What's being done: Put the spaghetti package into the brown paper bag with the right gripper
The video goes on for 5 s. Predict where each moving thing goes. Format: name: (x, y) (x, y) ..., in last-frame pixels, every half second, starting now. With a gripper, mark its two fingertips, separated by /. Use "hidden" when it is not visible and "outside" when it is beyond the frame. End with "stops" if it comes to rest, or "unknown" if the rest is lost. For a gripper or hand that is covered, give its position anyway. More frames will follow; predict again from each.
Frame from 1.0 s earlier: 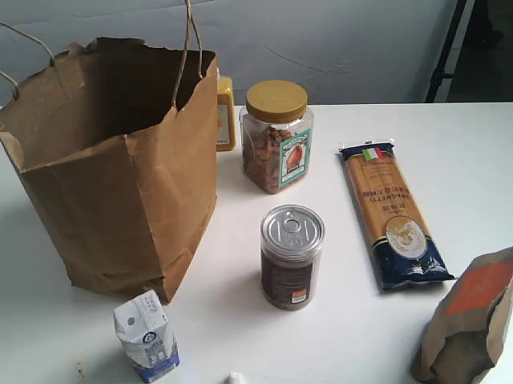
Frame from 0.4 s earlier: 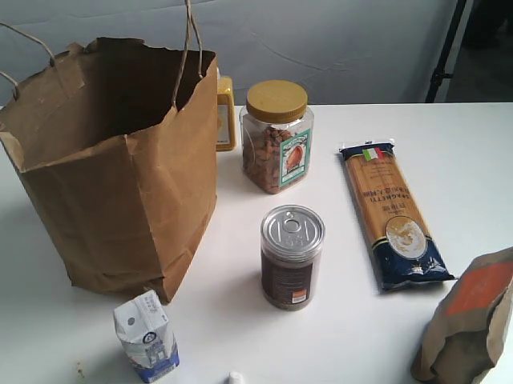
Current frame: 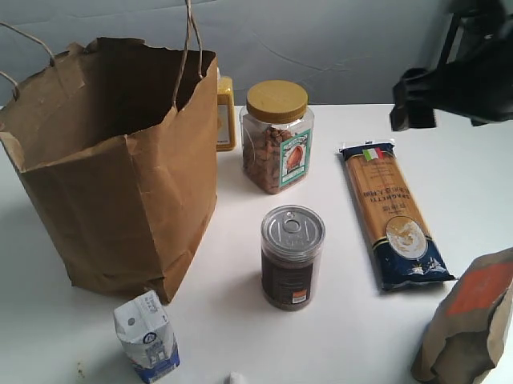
orange and blue spaghetti package: (394, 216) (394, 216) (394, 216) (401, 163) (407, 110) (412, 68) hidden (123, 20) (134, 68) hidden hidden
brown paper bag with handles: (117, 164) (117, 164) (117, 164) (117, 164) (117, 164) (117, 164) (117, 164) (117, 167) (125, 178) (137, 192) (139, 194)
robot's right gripper: (393, 127)/(466, 120) (356, 184)/(414, 171) (357, 214)/(410, 201) (371, 216)/(400, 209) (400, 118)/(426, 114) outside outside outside (111, 55)/(140, 47) (101, 75)/(163, 57) outside

